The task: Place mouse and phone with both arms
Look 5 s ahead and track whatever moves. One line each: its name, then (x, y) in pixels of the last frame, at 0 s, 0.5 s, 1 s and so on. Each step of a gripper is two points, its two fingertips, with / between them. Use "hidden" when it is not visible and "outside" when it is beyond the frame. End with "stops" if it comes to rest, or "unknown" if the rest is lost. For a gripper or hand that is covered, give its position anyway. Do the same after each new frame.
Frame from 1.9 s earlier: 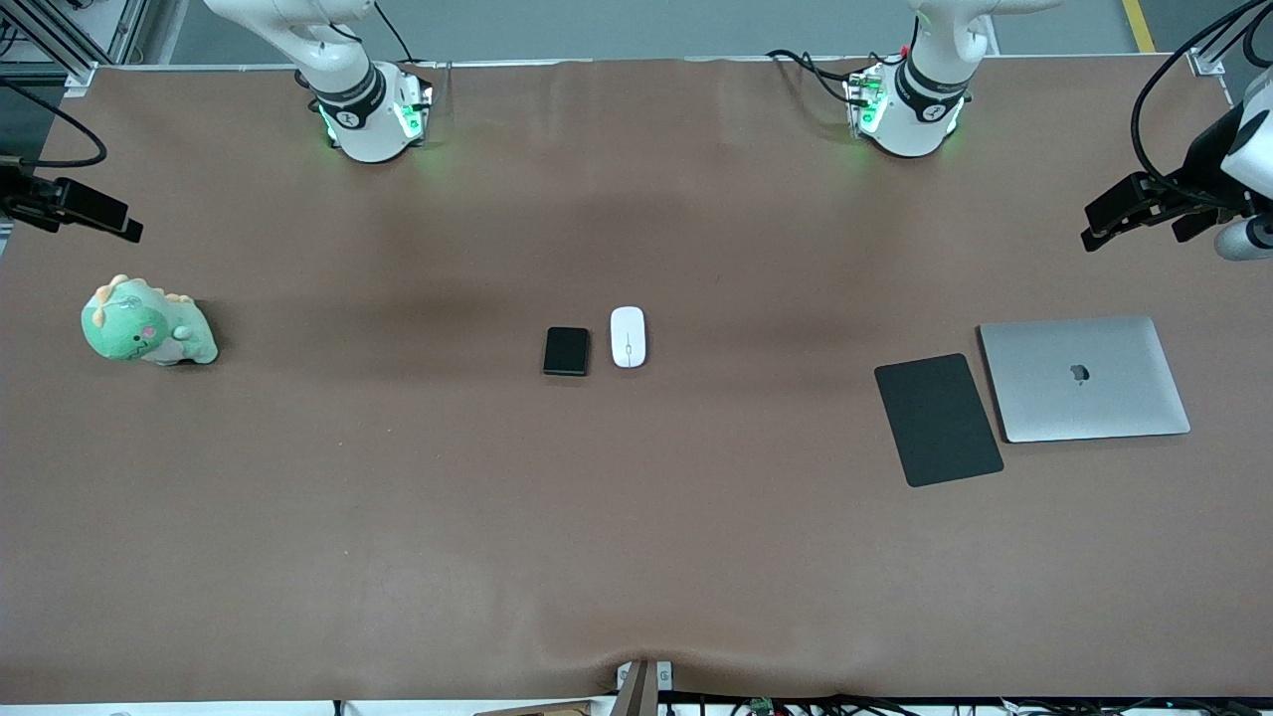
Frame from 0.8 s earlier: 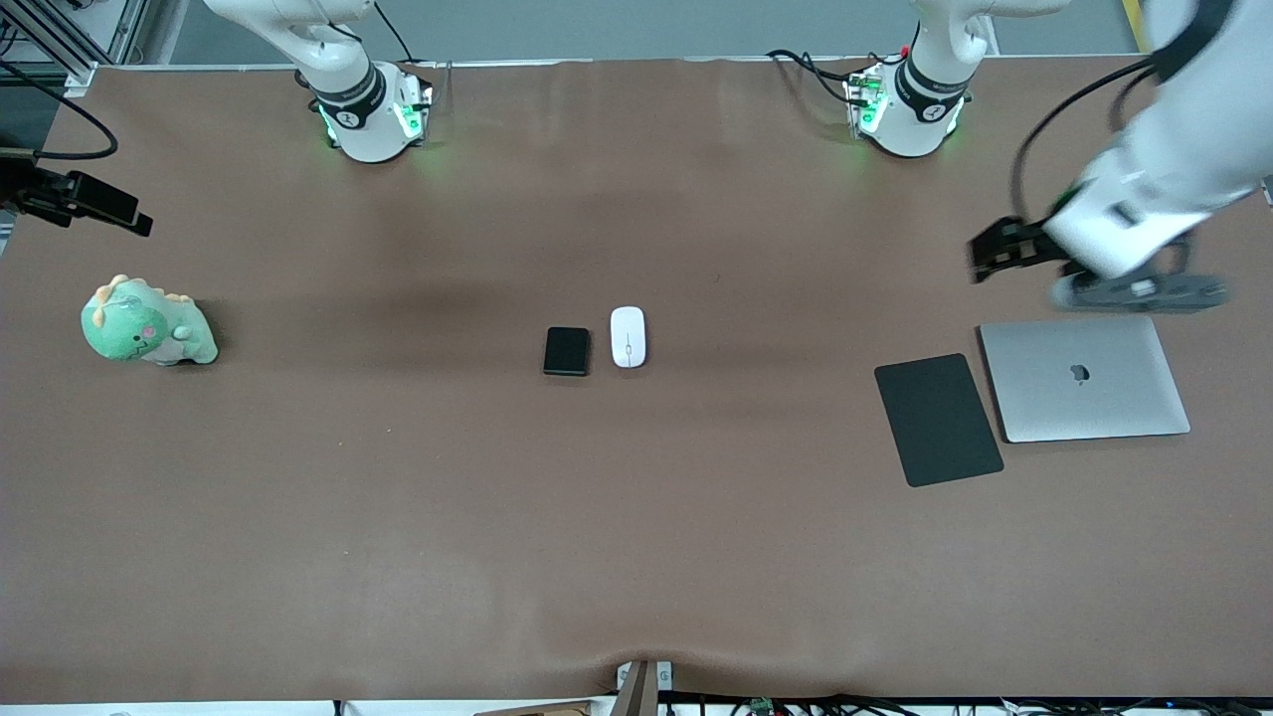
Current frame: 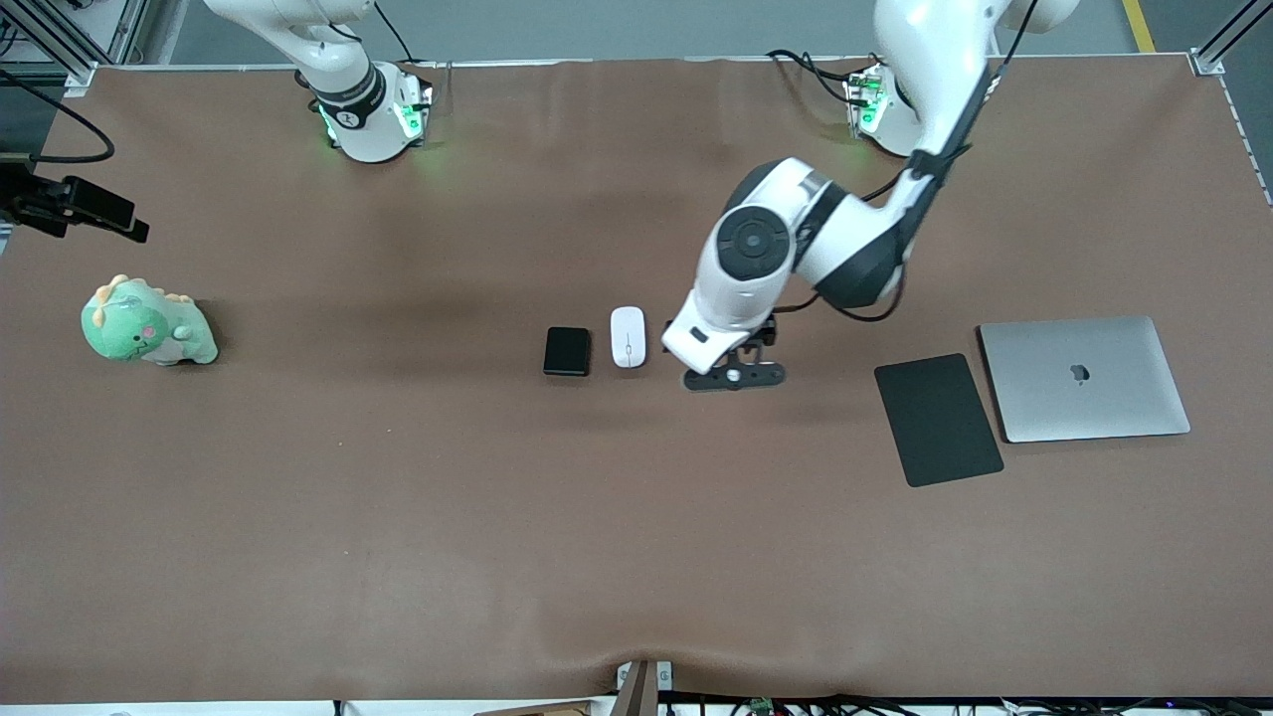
white computer mouse: (629, 336) (629, 336) hidden hidden (640, 358) hidden hidden (935, 398) (935, 393) (915, 381) (886, 369)
robot's left gripper: (682, 351)/(742, 347) (630, 348)/(683, 341) (608, 340)/(658, 332) (606, 340)/(649, 333) (619, 354)/(651, 351) (732, 391)/(770, 388) (852, 405)/(890, 402) (913, 410)/(949, 409) (920, 401)/(955, 402) (910, 387)/(943, 387) (875, 375)/(909, 374)
robot's right gripper: (70, 230)/(145, 234) (84, 232)/(157, 236) (113, 255)/(183, 258) (148, 275)/(216, 278) (207, 284)/(272, 287) (287, 293)/(349, 303) (377, 310)/(437, 320) (429, 322)/(487, 329) (474, 332)/(528, 337) (515, 334)/(565, 337) (527, 341)/(576, 345)

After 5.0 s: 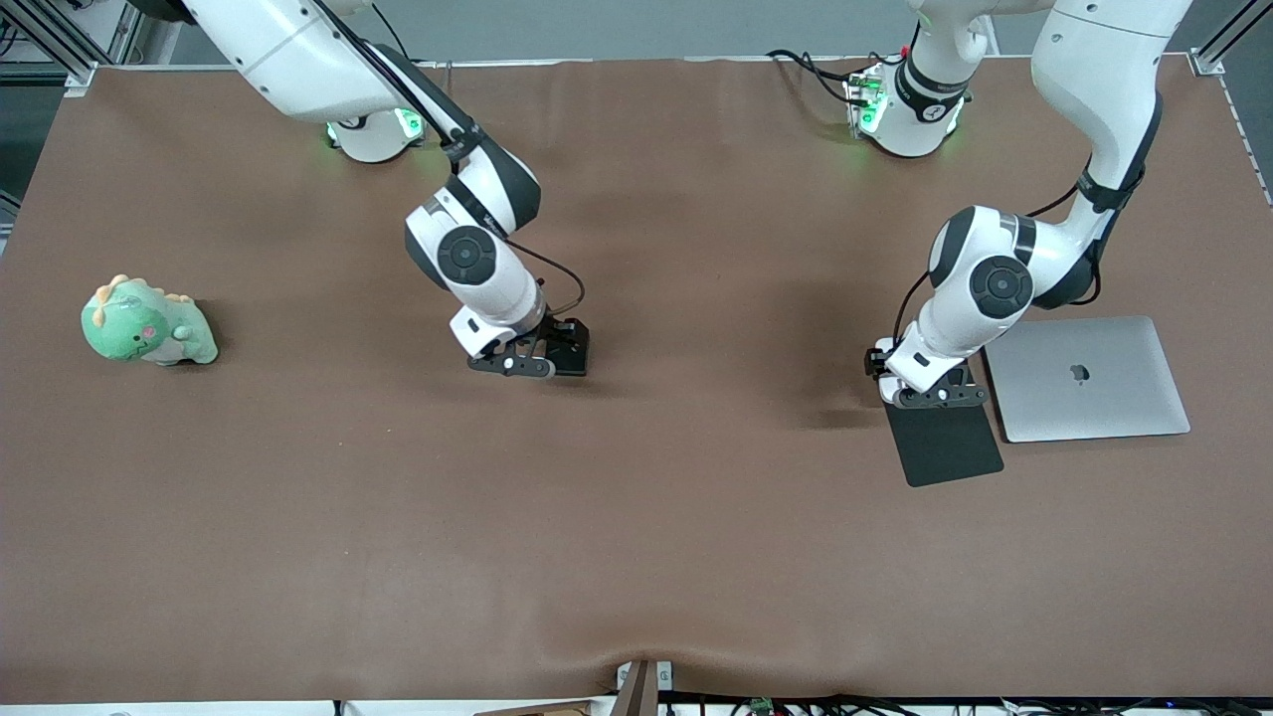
white computer mouse: (889, 370) (860, 358) (875, 365) (890, 372) (913, 389) (931, 409) (933, 421) stops
small black phone: (567, 350) (567, 350) (565, 353) (563, 355) (539, 366) (499, 377) (449, 376) (385, 367) (323, 357) (296, 352) (292, 346)
robot's left gripper: (876, 376)/(909, 374) (846, 364)/(878, 360) (817, 353)/(849, 347) (856, 370)/(889, 365) (914, 392)/(949, 391) (915, 416)/(949, 416) (916, 427)/(958, 427) (951, 445)/(1013, 441) (1022, 398)/(1101, 387) (1049, 324)/(1137, 320) (1037, 240)/(1127, 238)
robot's right gripper: (525, 340)/(575, 344) (536, 347)/(584, 353) (540, 352)/(588, 357) (539, 353)/(580, 359) (516, 361)/(556, 373) (473, 367)/(515, 379) (422, 376)/(466, 385) (358, 371)/(403, 376) (297, 361)/(342, 362) (275, 358)/(319, 357) (268, 350)/(310, 350)

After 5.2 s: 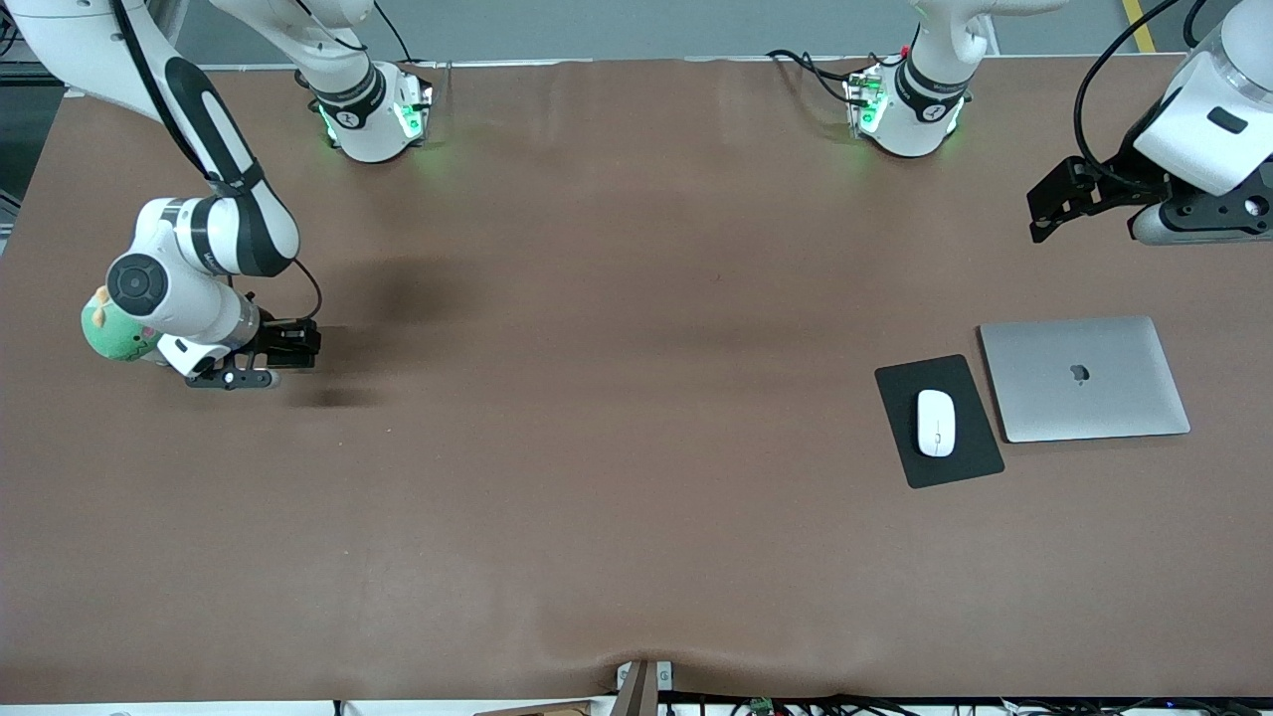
robot's left gripper: (1037, 236)/(1127, 233) (1056, 241)/(1145, 235) (1062, 248)/(1150, 241) (1090, 252)/(1177, 242) stops
robot's right gripper: (271, 349)/(313, 348) (273, 343)/(313, 342) (278, 341)/(317, 341) (252, 348)/(302, 349) (208, 367)/(266, 366) (169, 371)/(231, 367) (117, 360)/(186, 352) (95, 317)/(169, 307) (53, 254)/(135, 243) (50, 230)/(133, 220) (58, 227)/(139, 216)

